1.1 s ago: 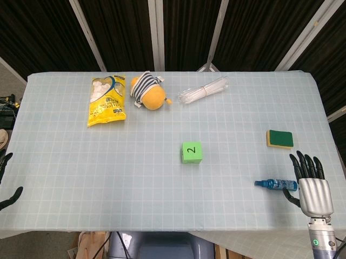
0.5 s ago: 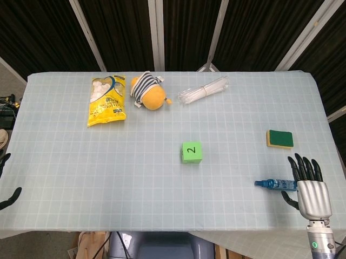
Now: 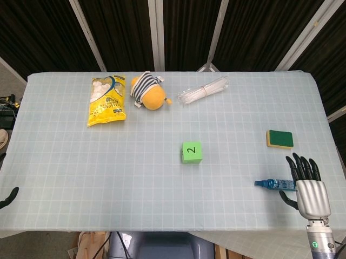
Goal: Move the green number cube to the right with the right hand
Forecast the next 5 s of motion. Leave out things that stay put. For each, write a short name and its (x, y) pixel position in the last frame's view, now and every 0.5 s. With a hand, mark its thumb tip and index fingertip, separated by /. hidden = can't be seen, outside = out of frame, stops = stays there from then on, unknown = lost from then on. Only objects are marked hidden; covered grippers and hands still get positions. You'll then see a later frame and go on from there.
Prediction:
green number cube: (192, 153) (192, 153) (192, 153) (192, 153) (192, 153) (192, 153) (193, 152) (200, 151) (207, 151) (213, 151) (215, 151)
left robot hand: (17, 188)/(5, 154) (16, 188)/(4, 154) (15, 187)/(3, 153) (13, 185)/(1, 152) stops
right robot hand: (281, 192)/(287, 157) (258, 172)/(258, 137) (219, 160)/(215, 133) (197, 164)/(188, 149) (187, 168)/(178, 151) (184, 169)/(178, 153) (189, 171)/(183, 155) (199, 172)/(193, 157) (213, 173)/(204, 159) (227, 173)/(221, 158) (236, 169)/(230, 154)

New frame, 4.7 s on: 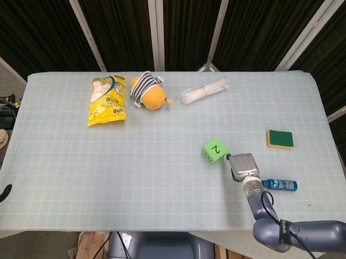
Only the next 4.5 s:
green number cube: (215, 151) (215, 151) (215, 151) (215, 151) (214, 149) (213, 146) (212, 143) stops
right robot hand: (234, 172)/(228, 157) (237, 167)/(232, 152) (237, 170)/(232, 156) (232, 171)/(227, 158) (229, 169)/(224, 155) (228, 162)/(223, 149) (226, 157)/(222, 145) (236, 152)/(233, 138) (261, 137)/(258, 118) (274, 159)/(284, 129)

